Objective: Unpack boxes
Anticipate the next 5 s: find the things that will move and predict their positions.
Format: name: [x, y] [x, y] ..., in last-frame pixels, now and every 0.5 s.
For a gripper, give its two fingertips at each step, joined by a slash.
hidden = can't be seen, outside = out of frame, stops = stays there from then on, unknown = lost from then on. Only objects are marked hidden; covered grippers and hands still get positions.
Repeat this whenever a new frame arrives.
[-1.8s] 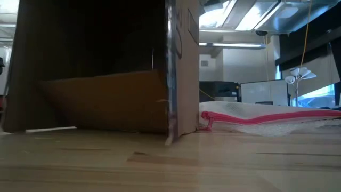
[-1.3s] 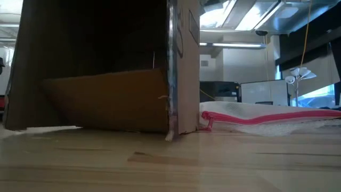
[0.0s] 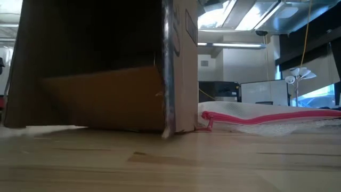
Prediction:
brown cardboard box: [107, 59] [107, 61] [107, 61] [107, 61] [103, 61] [89, 61] [87, 61] [87, 61] [90, 60] [104, 55] [120, 46]
gray box cutter: hidden hidden hidden hidden [209, 14] [188, 13] [192, 12] [193, 30] [192, 43] [188, 38] [199, 27]
right gripper: outside outside outside outside [191, 5]/[195, 13] [175, 5]/[181, 6] [181, 6]/[186, 4] [180, 24]/[185, 26] [177, 39]/[182, 44] [173, 39]/[177, 43] [186, 23]/[191, 26]

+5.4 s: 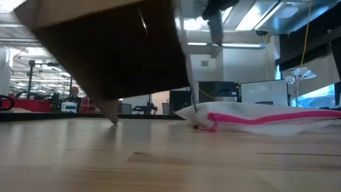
brown cardboard box: [115, 44] [92, 54] [69, 65] [61, 69] [68, 68] [70, 67] [73, 67] [93, 66] [118, 65] [141, 72] [144, 74]
white mesh pouch with pink zipper: [268, 115] [268, 115] [269, 115] [269, 115] [269, 115] [269, 115] [269, 115] [269, 115] [270, 115] [275, 115] [276, 115]
gray box cutter: [215, 22] hidden hidden hidden hidden hidden hidden hidden hidden hidden [177, 4]
left gripper: outside outside outside outside outside outside outside outside outside [140, 31]/[146, 31] [127, 25]/[133, 25]

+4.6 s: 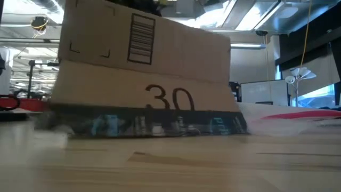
brown cardboard box: [145, 74] [143, 74] [143, 74] [155, 75] [163, 79] [166, 80] [174, 84] [176, 85] [175, 85] stops
white mesh pouch with pink zipper: [276, 115] [276, 115] [276, 115] [283, 115] [287, 116] [288, 116] stops
clear bubble wrap: [290, 127] [290, 127] [290, 127] [294, 124] [299, 124] [300, 124] [306, 124] stops
gray box cutter: hidden [177, 4] [170, 7] [175, 13] [180, 17] [181, 18] [175, 7] hidden hidden [118, 12] [115, 14]
left gripper: [140, 31]/[146, 31] [124, 23]/[130, 23] [110, 15]/[117, 15] [107, 26]/[113, 26] [111, 40]/[117, 40] [114, 43]/[121, 43] [118, 50]/[124, 50] [119, 52]/[126, 52] stops
right gripper: outside outside [158, 3]/[161, 6] [163, 10]/[165, 15] [167, 16]/[170, 20] [169, 16]/[171, 21] [166, 1]/[170, 2] outside outside [102, 7]/[106, 11] [99, 9]/[103, 13]

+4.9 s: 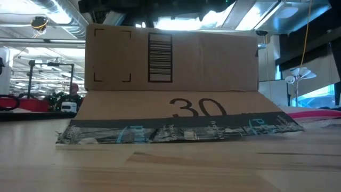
brown cardboard box: [173, 87] [176, 88] [177, 89] [177, 89] [178, 89] [178, 90] [183, 91] [191, 92] [199, 93] [211, 94] [225, 95]
gray box cutter: [116, 15] [113, 12] [115, 12] [116, 13] [115, 13] [116, 14] [119, 19] [123, 25] [127, 31] [140, 37] [156, 44]
left gripper: [118, 53]/[124, 53] [119, 54]/[125, 54] [119, 55]/[126, 55] [119, 55]/[126, 55] [120, 56]/[126, 56] [120, 56]/[127, 56] [122, 60]/[127, 60] [123, 66]/[129, 65] [125, 71]/[130, 70] [129, 77]/[132, 75] [132, 82]/[135, 81]
right gripper: [99, 10]/[103, 14] [97, 6]/[101, 10] [99, 6]/[103, 11] [100, 8]/[105, 12] [100, 8]/[104, 12] [101, 9]/[105, 13] [102, 14]/[107, 18] [104, 21]/[109, 25] [106, 28]/[111, 33] [123, 37]/[128, 41] [144, 47]/[148, 50]

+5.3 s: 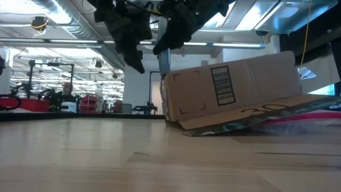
brown cardboard box: [235, 95] [257, 96] [249, 94] [229, 93] [203, 93] [198, 94] [194, 95] [189, 97] [186, 98] stops
white mesh pouch with pink zipper: [296, 117] [304, 116] [303, 116] [301, 116] [299, 116] stops
clear bubble wrap: [304, 127] [315, 127] [315, 127] [315, 127] stops
gray box cutter: [164, 47] [184, 53] [177, 46] [165, 31] [157, 16] [167, 18] [175, 25] [182, 33] [184, 38] [178, 41] [178, 43]
left gripper: [141, 74]/[144, 72] [146, 70]/[149, 68] [141, 67]/[145, 66] [134, 61]/[138, 60] [132, 50]/[136, 49] [138, 48]/[143, 47] [142, 56]/[147, 55] [147, 64]/[152, 63] [149, 70]/[154, 69] [149, 71]/[154, 70] [147, 73]/[153, 72]
right gripper: [153, 51]/[156, 54] [174, 60]/[177, 61] [166, 51]/[170, 53] [153, 31]/[157, 34] [146, 8]/[150, 12] [158, 10]/[161, 14] [165, 20]/[168, 24] [171, 30]/[175, 34] [173, 36]/[176, 40] [167, 38]/[171, 42] [167, 41]/[171, 45]

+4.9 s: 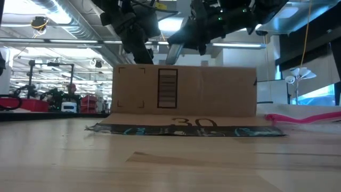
brown cardboard box: [185, 100] [191, 102] [196, 104] [197, 105] [197, 106] [197, 106] [207, 107] [222, 106] [208, 105] [174, 104] [128, 103]
white mesh pouch with pink zipper: [298, 116] [298, 115] [301, 113] [303, 112] [303, 111] [303, 111] [307, 112] [312, 112] stops
clear bubble wrap: [312, 127] [312, 127] [315, 127] [316, 126] [316, 126] [316, 126] [319, 125] [324, 124] stops
gray box cutter: [177, 42] [179, 46] [181, 48] [184, 51] [185, 52] [188, 54] [199, 54] [205, 53] [194, 53] [174, 55] [144, 56]
left gripper: [149, 71]/[154, 70] [141, 78]/[147, 77] [142, 81]/[147, 80] [143, 82]/[149, 81] [144, 83]/[149, 82] [144, 83]/[149, 82] [144, 83]/[149, 82] [148, 83]/[152, 82] [134, 71]/[137, 69] [114, 57]/[118, 56] [113, 73]/[117, 71]
right gripper: [167, 41]/[170, 44] [167, 45]/[171, 48] [169, 47]/[172, 51] [172, 52]/[175, 56] [173, 53]/[175, 58] [175, 56]/[178, 60] [187, 59]/[190, 64] [193, 60]/[196, 63] [183, 58]/[185, 62] [162, 55]/[165, 60] [132, 52]/[136, 56]

